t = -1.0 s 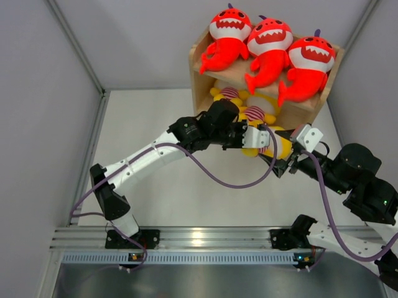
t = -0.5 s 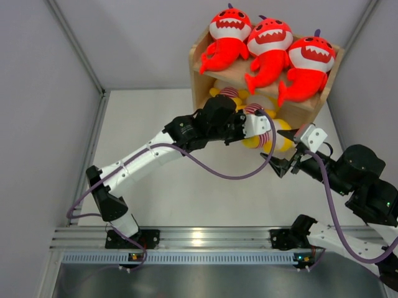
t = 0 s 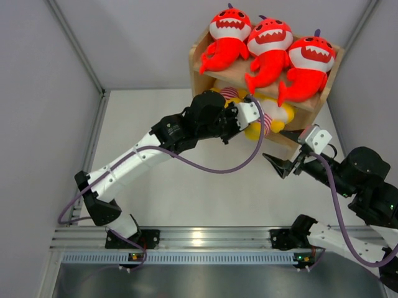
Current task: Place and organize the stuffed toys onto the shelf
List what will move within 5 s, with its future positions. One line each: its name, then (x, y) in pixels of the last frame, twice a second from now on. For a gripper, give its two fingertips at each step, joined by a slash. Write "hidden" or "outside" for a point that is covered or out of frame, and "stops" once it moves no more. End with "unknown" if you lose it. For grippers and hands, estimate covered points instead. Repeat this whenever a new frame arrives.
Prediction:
yellow plush with striped shirt: (269, 119) (277, 120) (285, 122) (285, 119) (285, 120) (284, 120) (284, 121) (283, 121) (283, 121) (280, 120) (279, 120)
robot's left gripper: (245, 126)/(246, 127) (257, 129)/(258, 130) (269, 129)/(270, 130) (267, 126)/(268, 127) (268, 124)/(269, 135) (264, 119)/(267, 141) (236, 107)/(239, 123) (214, 94)/(217, 113) (216, 100)/(216, 100) (210, 93)/(211, 102) (209, 91)/(210, 105)
robot's right gripper: (263, 152)/(279, 131) (266, 153)/(282, 132) (264, 155)/(280, 134) (271, 156)/(287, 136) (270, 156)/(287, 136) (274, 151)/(292, 133) (272, 146)/(292, 131) (261, 147)/(279, 131) (248, 150)/(264, 133) (245, 149)/(260, 131) (249, 148)/(266, 130)

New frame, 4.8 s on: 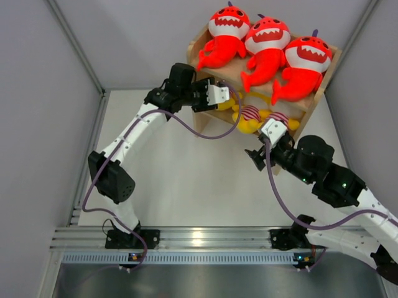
robot's left gripper: (210, 90)/(212, 104) (225, 106)/(224, 127) (241, 113)/(238, 134) (238, 118)/(238, 118) (232, 109)/(232, 109) (231, 104)/(231, 116) (228, 99)/(228, 121) (200, 112)/(206, 135) (192, 124)/(199, 146) (155, 143)/(170, 159) (127, 153)/(147, 163)
robot's right gripper: (246, 148)/(262, 131) (255, 148)/(272, 131) (257, 150)/(275, 133) (257, 150)/(274, 134) (255, 151)/(272, 135) (259, 148)/(266, 142) (257, 151)/(261, 147) (263, 147)/(263, 147) (272, 138)/(272, 138) (244, 160)/(262, 140) (221, 191)/(233, 171)

